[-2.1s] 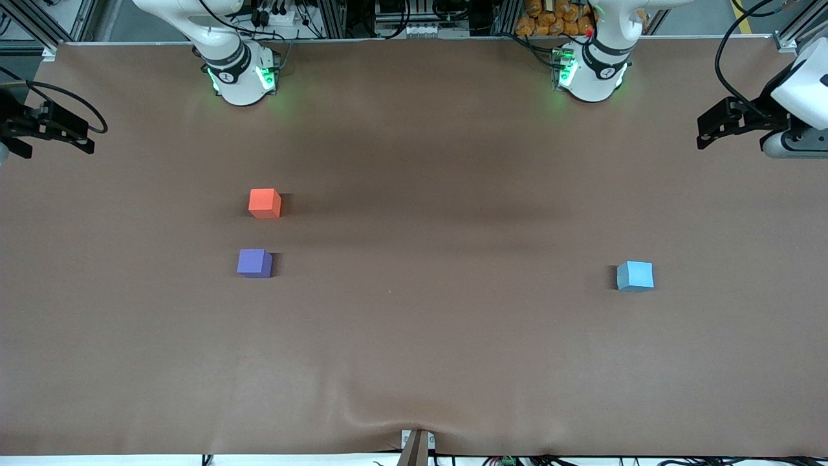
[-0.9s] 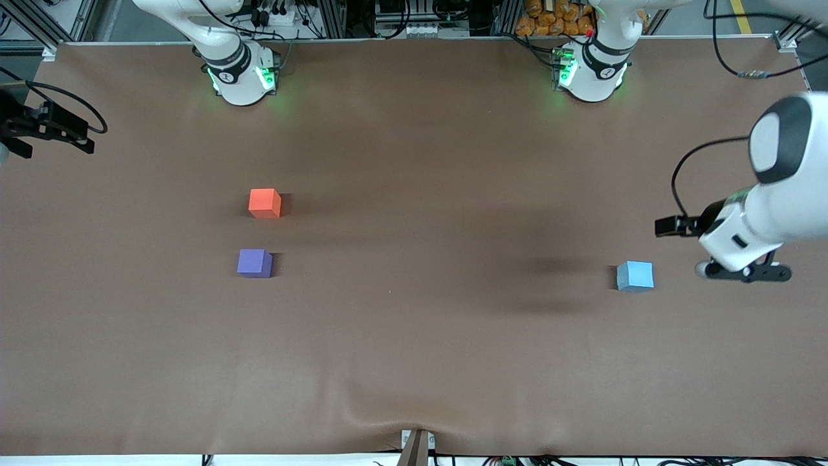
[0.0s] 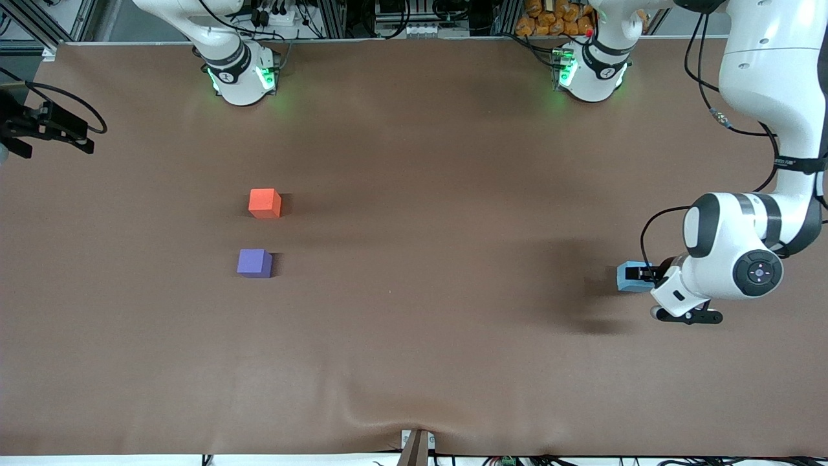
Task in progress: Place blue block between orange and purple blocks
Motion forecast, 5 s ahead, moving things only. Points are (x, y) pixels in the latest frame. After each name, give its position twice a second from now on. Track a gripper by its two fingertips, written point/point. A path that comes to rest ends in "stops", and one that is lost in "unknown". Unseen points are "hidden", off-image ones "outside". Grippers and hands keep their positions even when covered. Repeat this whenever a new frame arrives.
light blue block: (635, 276) (635, 276) (637, 277) hidden hidden hidden (414, 228) (396, 227) hidden (396, 227) (396, 227)
robot's left gripper: (632, 274)/(670, 275) (622, 268)/(657, 269) (623, 271)/(653, 272) (623, 282)/(644, 283) (564, 276)/(586, 279) (465, 247)/(487, 247) (412, 222)/(432, 220) (382, 220)/(407, 219) (384, 232)/(424, 229) (519, 266)/(565, 260) (618, 244)/(667, 241)
robot's right gripper: (33, 153)/(91, 148) (34, 151)/(91, 147) (33, 151)/(90, 147) (33, 151)/(90, 147) (33, 152)/(90, 147) (34, 152)/(91, 148) (34, 152)/(91, 148) (34, 152)/(91, 148) (34, 152)/(91, 148) (88, 180)/(139, 172) (200, 211)/(245, 206)

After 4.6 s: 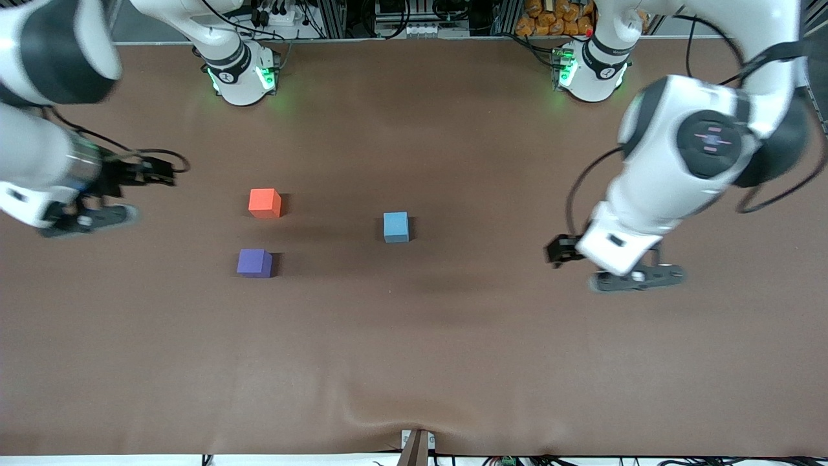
light blue block: (396, 227) (396, 227) (396, 227) (396, 227) (396, 227) (396, 227) hidden (290, 233) (257, 228) stops
robot's left gripper: (556, 264)/(603, 259) (640, 231)/(689, 229) (671, 192)/(723, 191) (679, 174)/(732, 177) (702, 158)/(759, 160) (716, 157)/(773, 158) (703, 160)/(759, 161) (691, 168)/(746, 169) stops
robot's right gripper: (121, 191)/(170, 181) (236, 211)/(279, 208) (317, 211)/(355, 215) (360, 218)/(395, 222) (375, 224)/(408, 226) (386, 226)/(412, 226) (362, 230)/(383, 231) (272, 228)/(293, 228) (244, 225)/(264, 224) stops

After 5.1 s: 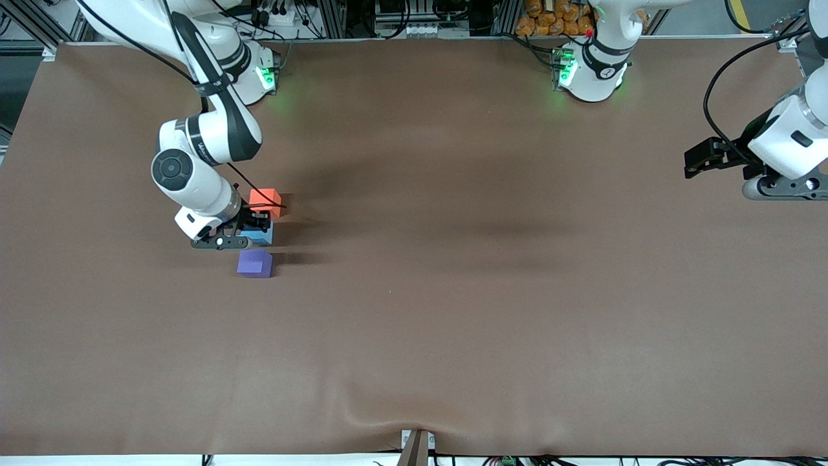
robot's right gripper: (245, 229)/(263, 229) (248, 232)/(266, 232) (250, 232)/(267, 232) (248, 231)/(269, 231) (237, 231)/(271, 231) (181, 236)/(223, 237) (152, 223)/(198, 224) (94, 168)/(147, 170) (82, 151)/(134, 157) (64, 153)/(116, 157) (64, 153)/(116, 157)

